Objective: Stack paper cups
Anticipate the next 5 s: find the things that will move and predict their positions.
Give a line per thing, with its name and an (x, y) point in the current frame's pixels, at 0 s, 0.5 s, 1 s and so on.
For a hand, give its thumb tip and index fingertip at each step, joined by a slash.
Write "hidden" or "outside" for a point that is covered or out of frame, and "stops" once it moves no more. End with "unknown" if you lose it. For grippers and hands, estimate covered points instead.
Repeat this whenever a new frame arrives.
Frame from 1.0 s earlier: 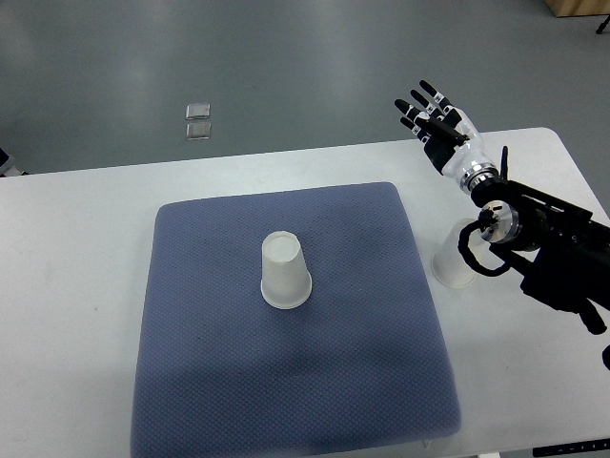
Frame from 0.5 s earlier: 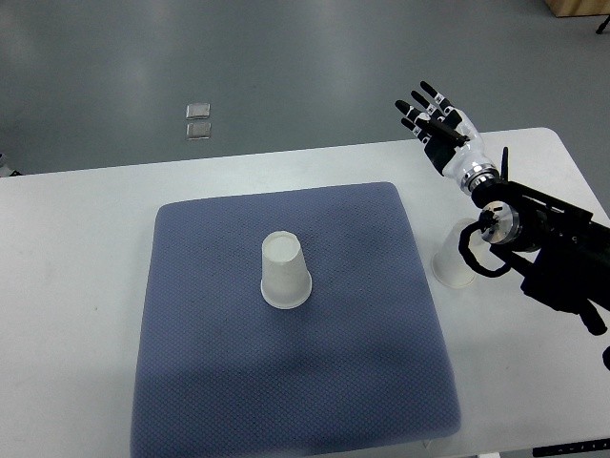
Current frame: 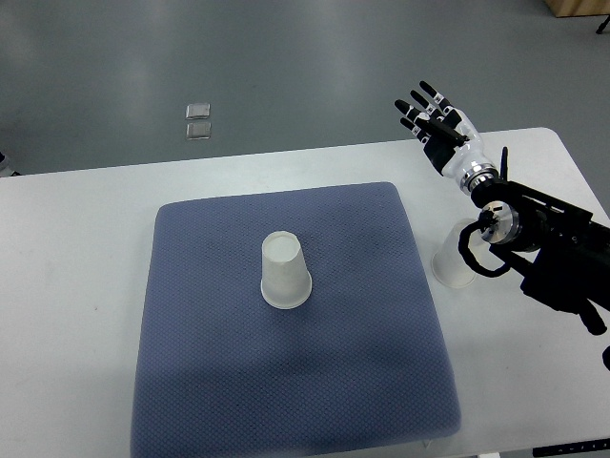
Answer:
white paper cup: (460, 255) (460, 255) (460, 255) (460, 255) (460, 255) (460, 255) (460, 255) (460, 255) (460, 256) (458, 256) (432, 202)
right robot hand: (418, 120)/(421, 83) (420, 113)/(424, 74) (433, 87)/(448, 36) (471, 145)/(457, 80) (489, 216)/(444, 156) (487, 250)/(428, 205) (491, 259)/(434, 216) (478, 266)/(425, 228) (478, 263)/(439, 239) (472, 260)/(441, 241) (447, 206)/(415, 188)

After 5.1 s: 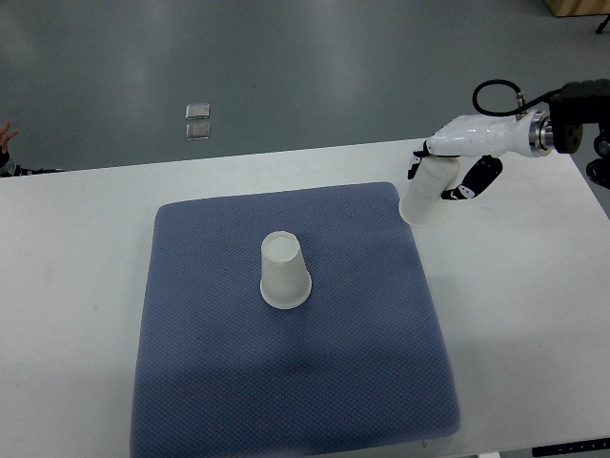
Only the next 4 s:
white paper cup: (427, 192) (345, 195) (301, 216) (289, 223) (284, 231) (285, 242) (285, 265) stops
right robot hand: (442, 196)/(410, 177) (360, 196)/(320, 185) (314, 214)/(272, 209) (301, 221)/(260, 218) (296, 230)/(255, 226) (303, 233)/(255, 223) (307, 232)/(248, 218) (324, 164)/(271, 110) (360, 76)/(364, 12)

